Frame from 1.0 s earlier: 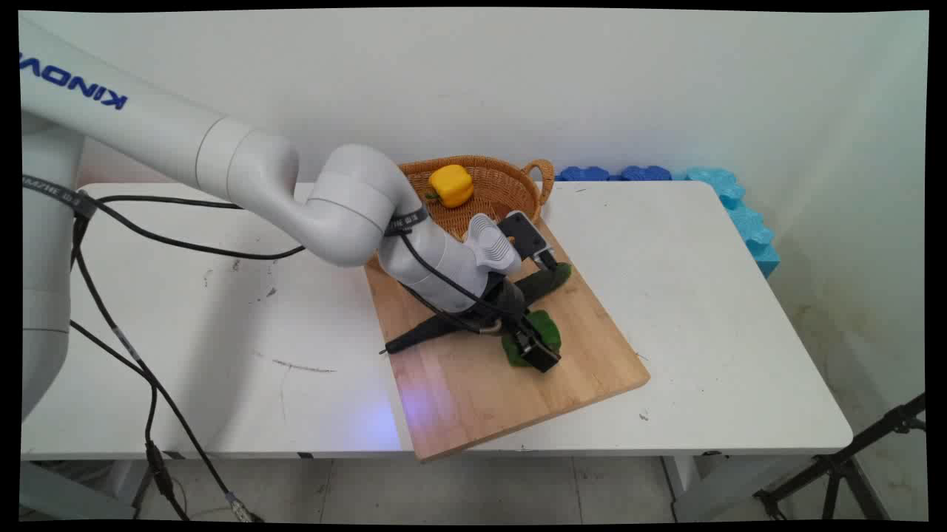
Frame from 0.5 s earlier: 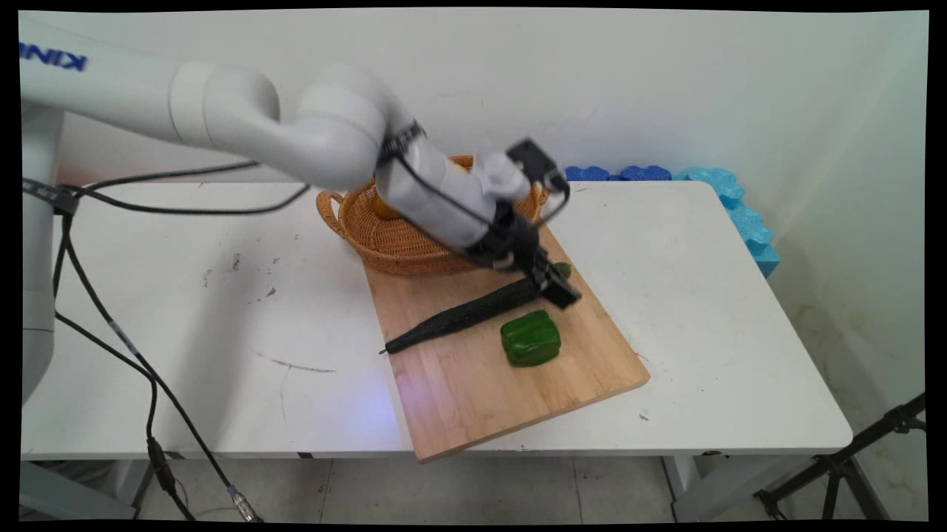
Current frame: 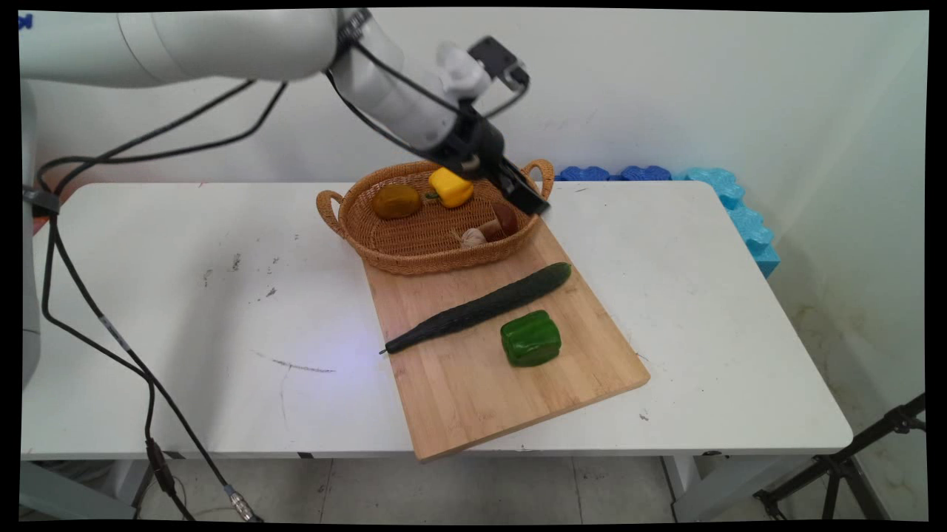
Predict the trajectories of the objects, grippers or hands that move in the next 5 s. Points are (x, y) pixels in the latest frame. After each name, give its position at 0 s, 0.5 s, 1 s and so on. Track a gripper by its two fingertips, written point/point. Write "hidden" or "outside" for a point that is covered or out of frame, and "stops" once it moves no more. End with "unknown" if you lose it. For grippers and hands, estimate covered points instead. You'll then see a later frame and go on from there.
brown potato: (397, 202) (397, 202) (397, 202) (397, 202) (397, 202) (398, 208) (400, 200) (401, 186) (405, 253) (418, 328) (432, 361)
black robot gripper: (539, 213)/(524, 194) (471, 180)/(461, 169) (426, 186)/(421, 175) (411, 201)/(406, 187) (410, 214)/(404, 197) (409, 216)/(403, 201) (412, 208)/(403, 194) (418, 193)/(407, 178) (421, 261)/(407, 242) (433, 336)/(415, 316) (445, 372)/(428, 350)

